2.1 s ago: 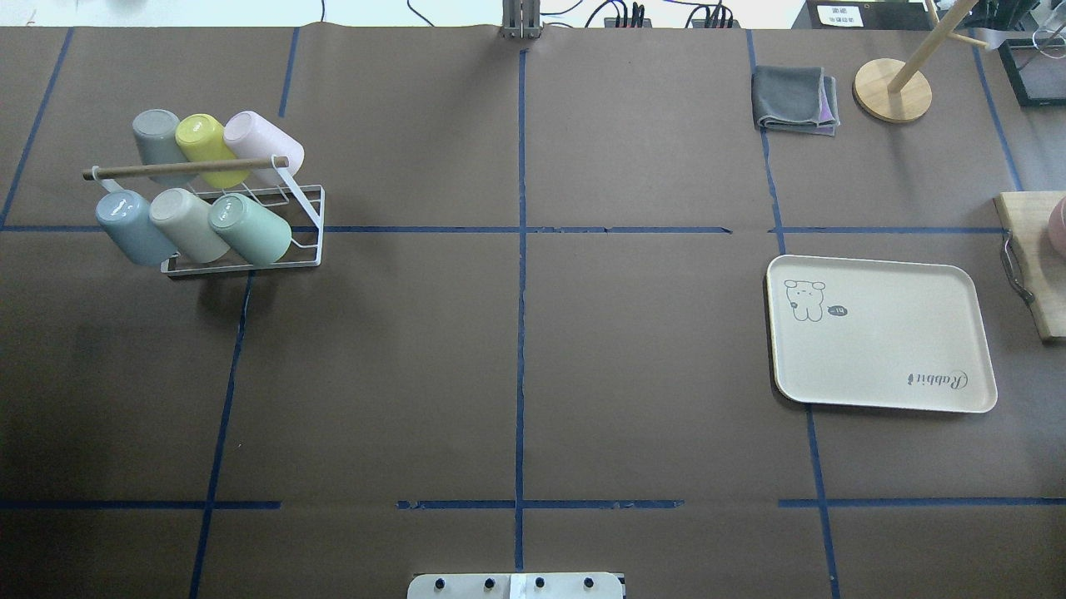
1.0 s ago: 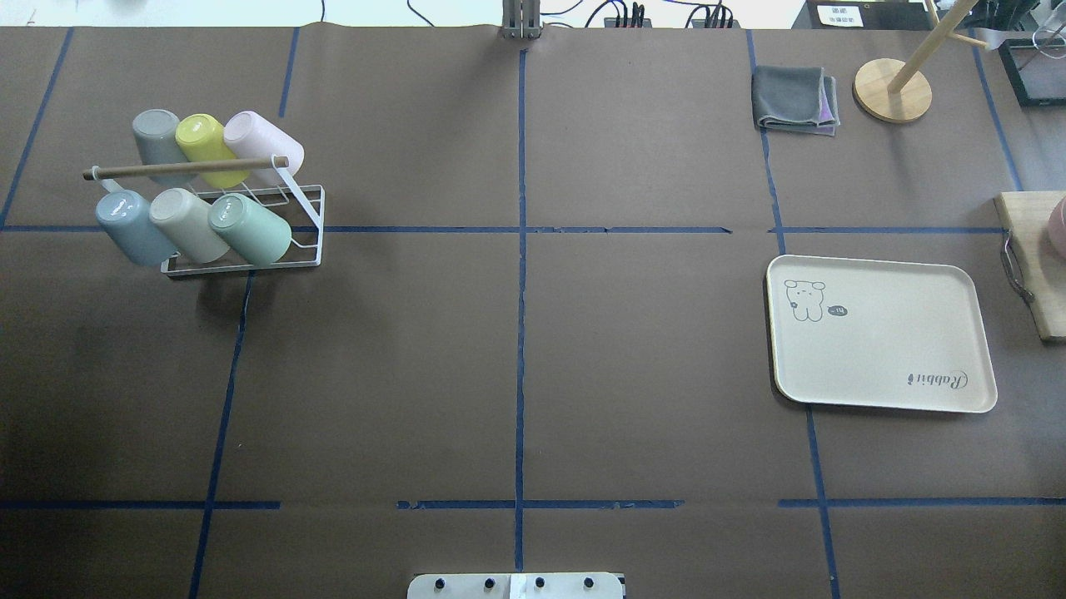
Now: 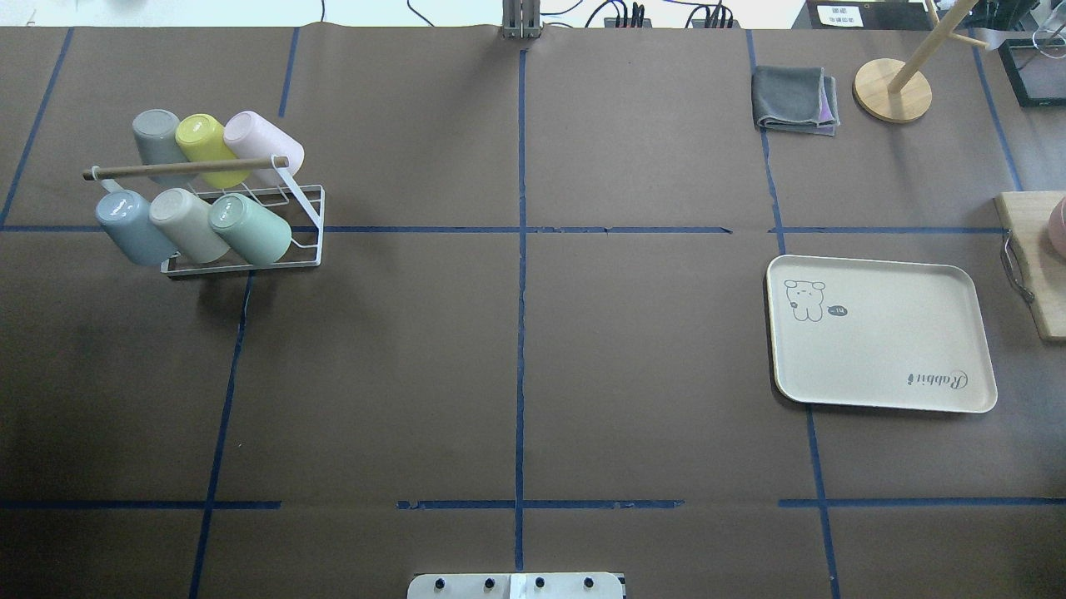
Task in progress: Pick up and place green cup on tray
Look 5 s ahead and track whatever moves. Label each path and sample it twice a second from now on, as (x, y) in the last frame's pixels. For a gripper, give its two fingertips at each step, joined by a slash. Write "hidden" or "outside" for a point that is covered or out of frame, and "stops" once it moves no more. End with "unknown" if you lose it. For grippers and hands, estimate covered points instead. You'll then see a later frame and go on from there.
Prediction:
robot's right gripper: outside (1035, 254)/outside (1004, 302)/(1064, 310) (975, 326)/(1036, 333) (968, 340)/(1028, 347) (964, 346)/(1023, 352) (967, 349)/(1011, 354) (970, 350)/(1006, 354) (973, 352)/(1002, 355) (980, 353)/(994, 355) (984, 353)/(989, 353)

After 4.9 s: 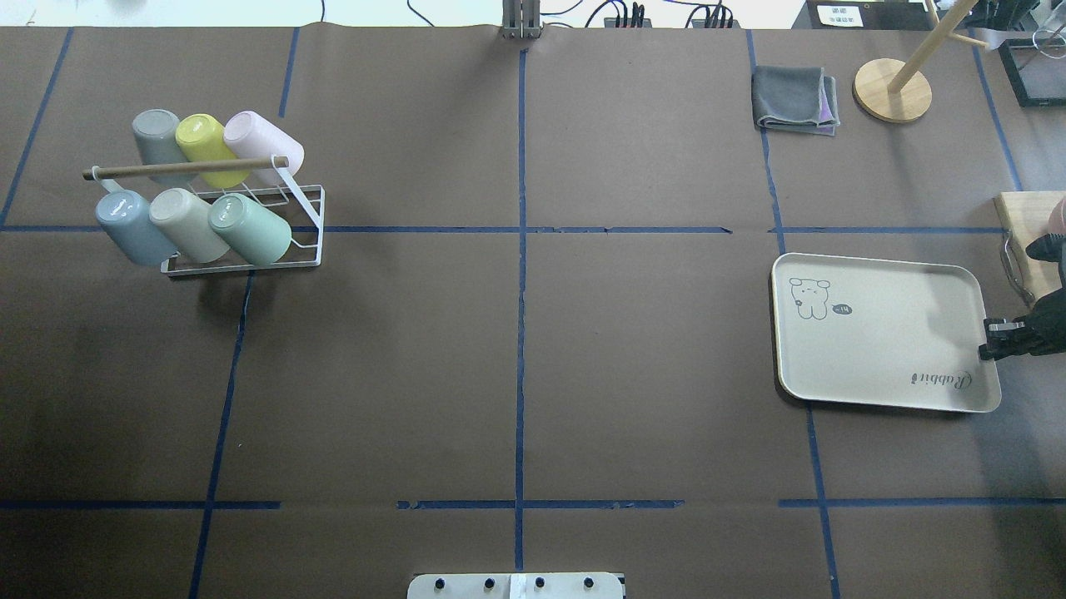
cream rabbit tray: (884, 333) (879, 323) (875, 306) (841, 273) (726, 237) (565, 248) (516, 300) (523, 331) stops
robot's right gripper: (985, 354)/(989, 354) (983, 341)/(987, 341) (993, 325)/(996, 325) (965, 289)/(967, 289) (840, 261)/(843, 262) (681, 283)/(684, 284) (624, 334)/(627, 335) (631, 347)/(634, 347) (632, 347)/(635, 348) (620, 343)/(649, 347) (620, 312)/(676, 323)

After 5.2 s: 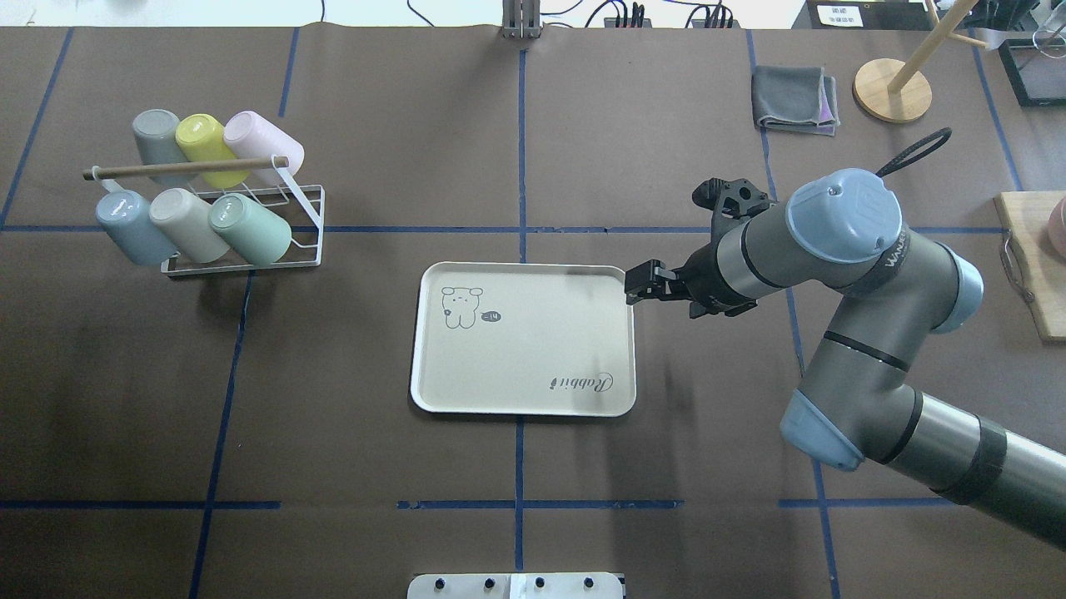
robot's left gripper: outside outside outside outside/(20, 161) (27, 76)/(86, 153) (106, 122)/(130, 210) (185, 165)/(163, 242) (230, 171)/(175, 229) (256, 207)/(196, 254) (266, 218)/(205, 259) (272, 216)/(213, 254)
robot's right gripper: (632, 298)/(690, 311) (694, 252)/(758, 266) (783, 217)/(855, 223) (892, 207)/(966, 207) (995, 228)/outside (1032, 235)/outside stops

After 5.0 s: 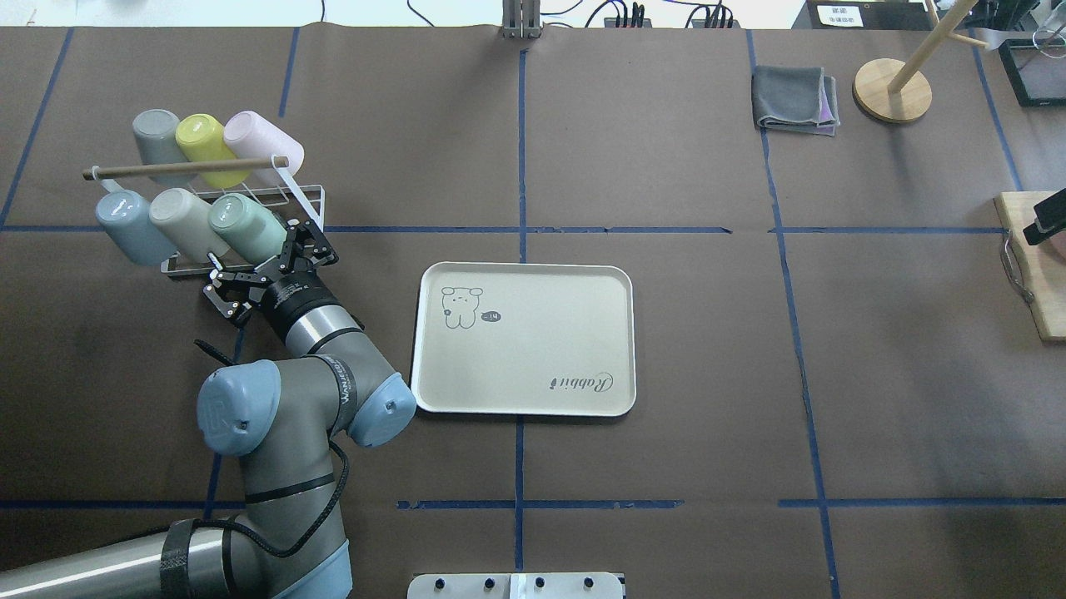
green cup: (250, 230) (250, 229) (248, 228) (246, 226) (244, 222) (241, 215) (236, 204) (228, 189) (211, 167) (191, 135) (187, 106)
robot's left gripper: (273, 216)/(213, 253) (274, 209)/(218, 245) (267, 197)/(211, 232) (267, 197)/(212, 232) (265, 196)/(215, 230) (254, 190)/(215, 216) (254, 184)/(214, 211) (246, 168)/(204, 195) (230, 141)/(185, 169) (215, 111)/(168, 142) (209, 75)/(177, 122)

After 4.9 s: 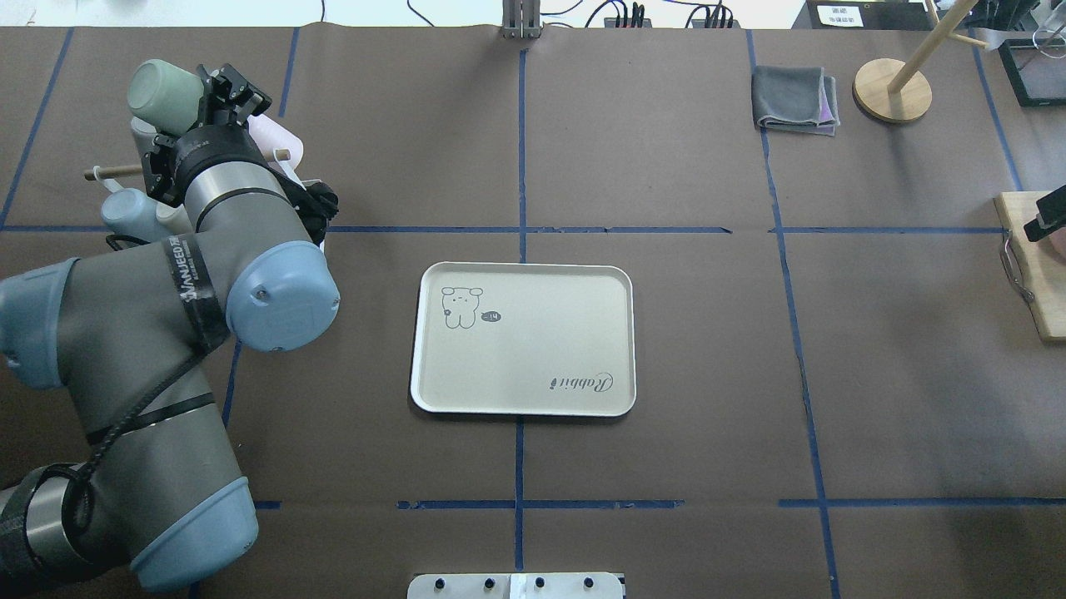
green cup: (173, 100) (246, 139) hidden hidden (476, 245) (492, 261) (511, 282) (521, 294) (524, 299) stops
robot's left gripper: (204, 74)/(166, 117) (255, 111)/(253, 166) (322, 146)/(341, 200) (411, 190)/(441, 234) (461, 218)/(493, 254) (489, 256)/(520, 289) (514, 274)/(545, 303) (522, 277)/(553, 306) (523, 276)/(557, 307) (516, 271)/(559, 312) (514, 254)/(560, 295)
robot's right gripper: (1031, 235)/outside (1034, 232)/outside (1036, 229)/outside (1040, 227)/outside (1045, 224)/outside (1047, 224)/outside (1048, 227)/outside stops

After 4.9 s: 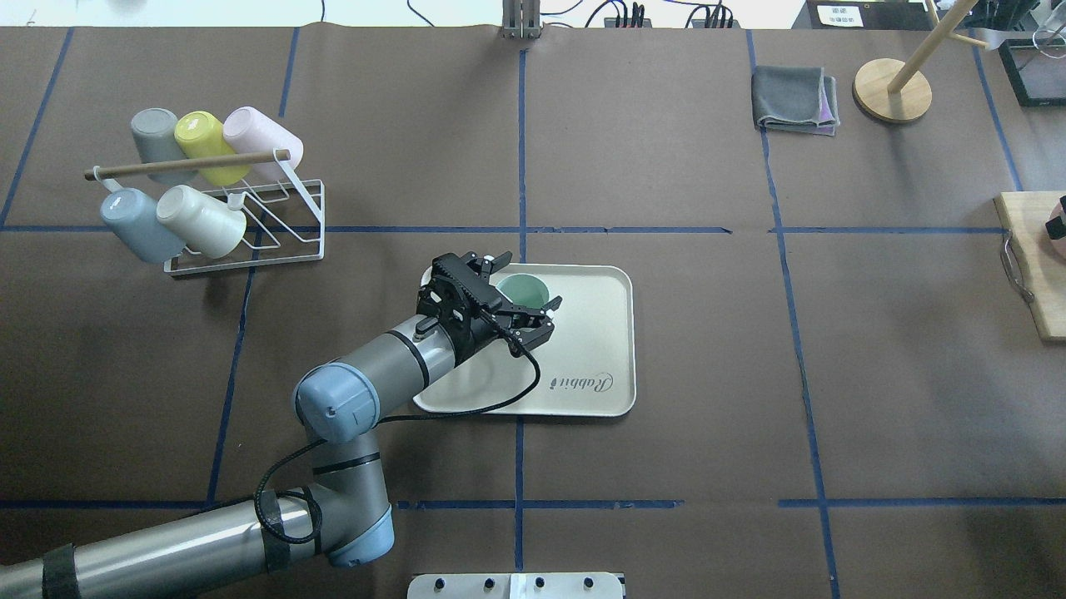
green cup: (523, 303) (519, 319) (518, 329) (516, 322) stops
robot's left gripper: (513, 259)/(558, 300) (521, 242)/(569, 284) (519, 210)/(570, 253) (471, 138)/(525, 179) (322, 71)/(383, 106) (56, 47)/(123, 61) outside outside outside outside outside
robot's right gripper: (1053, 232)/outside (1053, 232)/outside (1051, 230)/outside (1049, 225)/outside (1057, 220)/outside (1055, 213)/outside (1061, 208)/outside outside outside outside outside

